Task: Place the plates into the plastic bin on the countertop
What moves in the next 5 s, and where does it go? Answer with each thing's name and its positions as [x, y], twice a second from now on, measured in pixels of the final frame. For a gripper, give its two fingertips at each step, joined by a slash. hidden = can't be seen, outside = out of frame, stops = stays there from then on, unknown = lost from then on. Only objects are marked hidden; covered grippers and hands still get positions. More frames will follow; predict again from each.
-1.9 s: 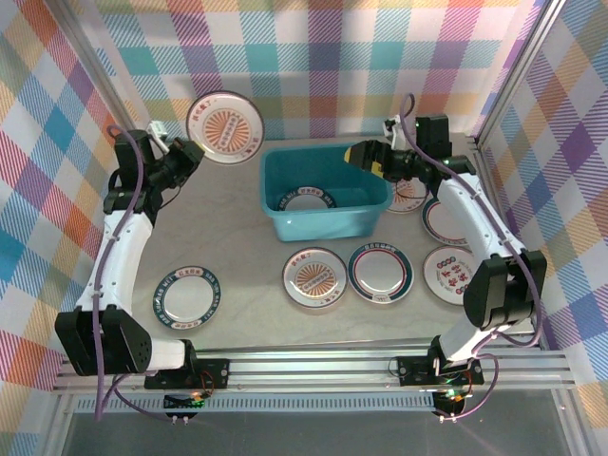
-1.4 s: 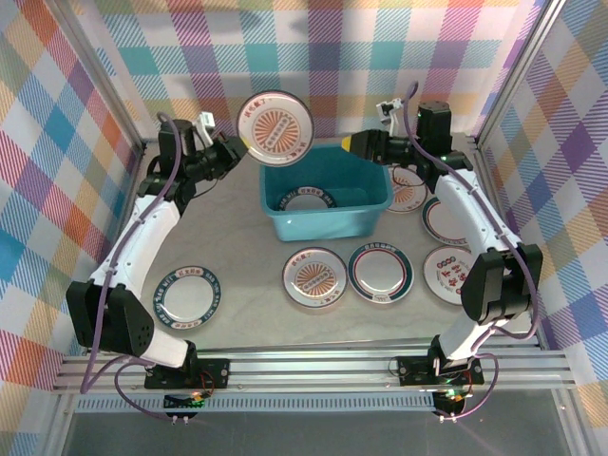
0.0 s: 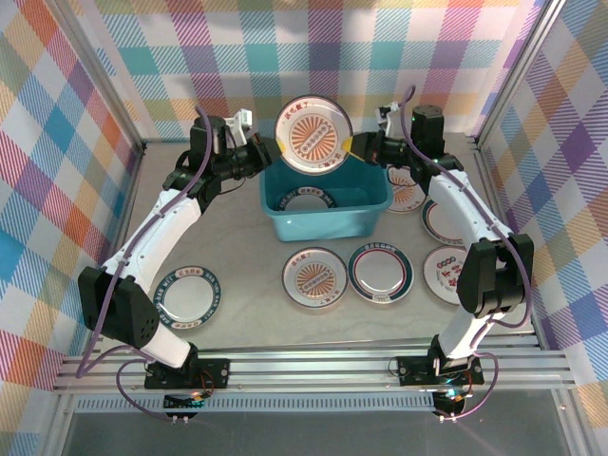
orange sunburst plate: [313, 135] [317, 143] [320, 157] [311, 169] [302, 174] [300, 178] [301, 184] [301, 189] [301, 195] [302, 199] [304, 203]
robot's left gripper: [284, 148]/[284, 148] [270, 154]/[285, 146] [241, 156]/[259, 148] [253, 177]/[270, 170] [260, 178]/[276, 171] [263, 178]/[278, 171] [263, 179]/[279, 171] [264, 179]/[280, 171] [265, 182]/[281, 174] [266, 184]/[282, 177] [265, 187]/[281, 180]
robot's right gripper: [345, 145]/[345, 146] [347, 150]/[347, 151] [349, 160]/[350, 161] [339, 172]/[339, 173] [330, 176]/[330, 176] [328, 179]/[328, 179] [328, 185]/[328, 186] [328, 192]/[328, 192] [327, 196]/[328, 196] [328, 200]/[328, 200] [326, 205]/[332, 208]

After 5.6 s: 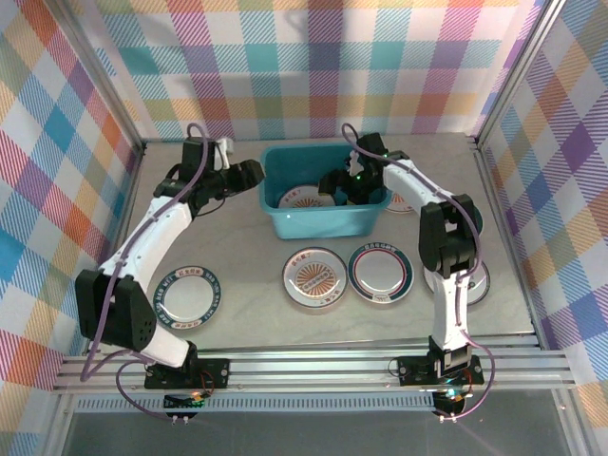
white plate with green lettered rim: [187, 297] [187, 297] [187, 297] [186, 298] [192, 296] [202, 293] [207, 299] stops
robot's left gripper: [243, 180]/[260, 173] [187, 223]/[207, 209] [154, 280]/[178, 258] [154, 300]/[180, 280] [166, 294]/[192, 275] [181, 290]/[204, 270] [189, 285]/[211, 263] [170, 270]/[198, 251] [170, 281]/[200, 266] [178, 281]/[207, 266] [188, 275]/[214, 255]

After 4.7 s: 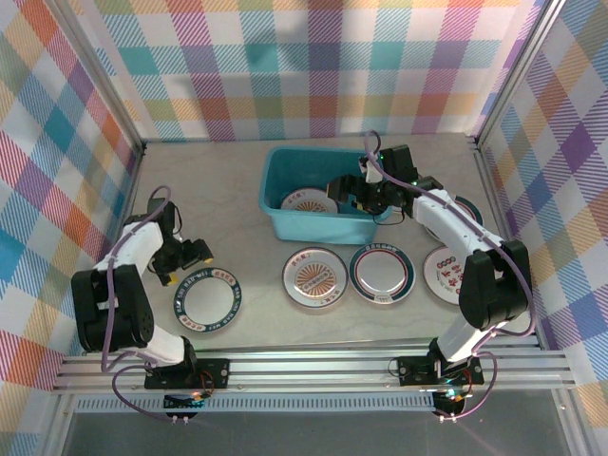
white plate with green lettered rim: [207, 299] [207, 299] [207, 298] [211, 288] [220, 274] stops
robot's left gripper: [178, 278]/[206, 262] [199, 277]/[224, 256] [213, 280]/[236, 260] [221, 275]/[245, 255] [231, 261]/[253, 241] [235, 253]/[256, 234] [234, 254]/[255, 235] [210, 258]/[235, 239] [185, 291]/[208, 265] [192, 293]/[213, 270] [195, 292]/[215, 273]

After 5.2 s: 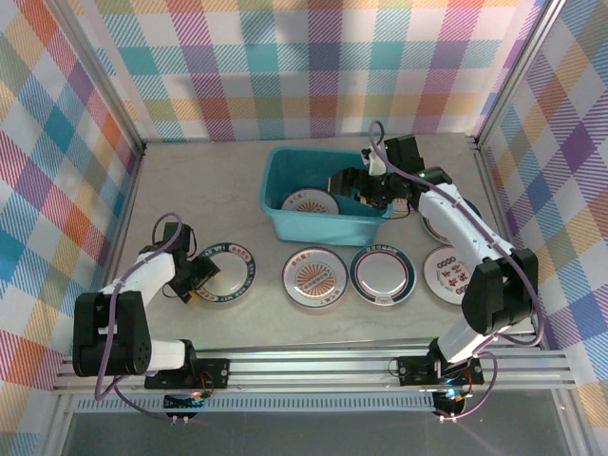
white plate with green lettered rim: [222, 273] [222, 273] [227, 267] [229, 261] [225, 248] [229, 207] [235, 160] [254, 140] [282, 136] [295, 138] [301, 140]
robot's left gripper: [196, 292]/[214, 276] [196, 292]/[207, 283] [202, 288]/[208, 282] [204, 280]/[206, 277] [202, 259]/[202, 259] [189, 218]/[189, 218] [186, 163]/[186, 162] [240, 152]/[240, 152] [260, 151]/[260, 151] [264, 151]/[265, 151] [270, 156]/[272, 153]
robot's right gripper: [331, 188]/[355, 197] [331, 188]/[355, 197] [330, 187]/[355, 195] [329, 188]/[353, 196] [327, 179]/[352, 187] [324, 165]/[349, 173] [319, 154]/[340, 158] [315, 152]/[329, 156] [316, 151]/[326, 155] [320, 155]/[324, 157] [328, 154]/[329, 154]

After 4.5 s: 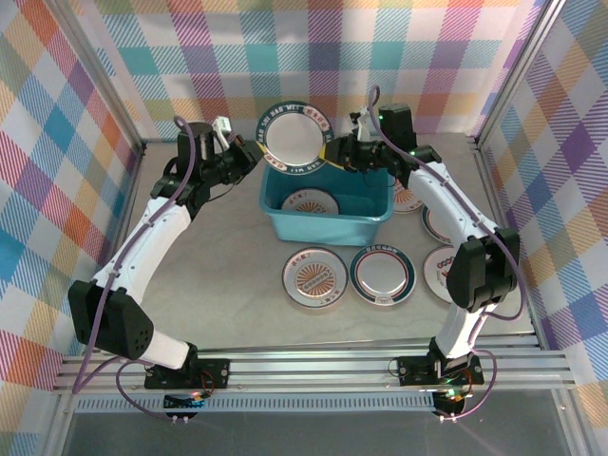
white plate with green lettered rim: [295, 138] [301, 140] [315, 146] [333, 154] [318, 175] [311, 190] [308, 199] [308, 205] [312, 207] stops
robot's left gripper: [264, 151]/[265, 151] [270, 156]/[272, 154] [260, 149]/[275, 137] [224, 152]/[239, 138] [236, 172]/[249, 158] [243, 175]/[256, 162] [243, 176]/[256, 163] [242, 182]/[256, 170] [234, 199]/[249, 188] [225, 224]/[241, 213] [239, 252]/[256, 243]
robot's right gripper: [320, 155]/[324, 157] [328, 154]/[329, 154] [346, 158]/[347, 159] [357, 167]/[357, 168] [344, 184]/[344, 184] [335, 199]/[335, 199] [332, 206]/[333, 206] [330, 212]/[330, 212] [326, 206]/[339, 214] [324, 192]/[343, 202] [329, 184]/[350, 191]

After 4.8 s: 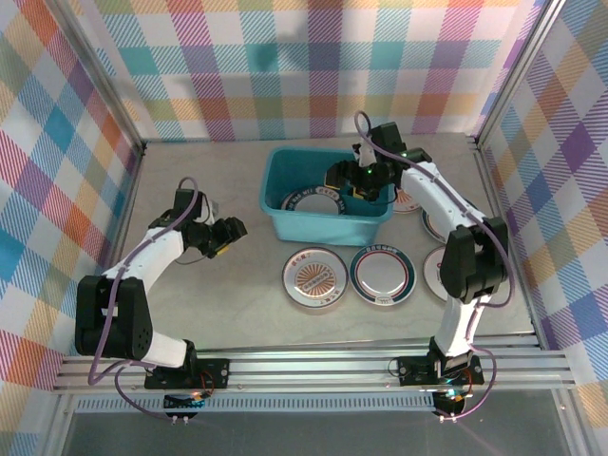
orange sunburst plate: [314, 277] [314, 277] [314, 277] [314, 277] [314, 277] [314, 277] [314, 277] [314, 277] [317, 277] [312, 275] [280, 268]
robot's left gripper: [229, 245]/[245, 234] [248, 256]/[264, 248] [270, 270]/[287, 265] [273, 269]/[290, 264] [274, 270]/[289, 265] [274, 270]/[289, 265] [279, 270]/[294, 267] [286, 277]/[301, 275] [287, 277]/[292, 276] [290, 273]/[292, 273] [249, 266]/[249, 266]
robot's right gripper: [327, 185]/[347, 193] [329, 184]/[350, 191] [332, 180]/[356, 186] [357, 178]/[383, 186] [359, 184]/[385, 192] [360, 187]/[386, 195] [363, 193]/[389, 201] [366, 194]/[391, 202] [370, 195]/[395, 204] [368, 195]/[392, 203] [364, 188]/[387, 197]

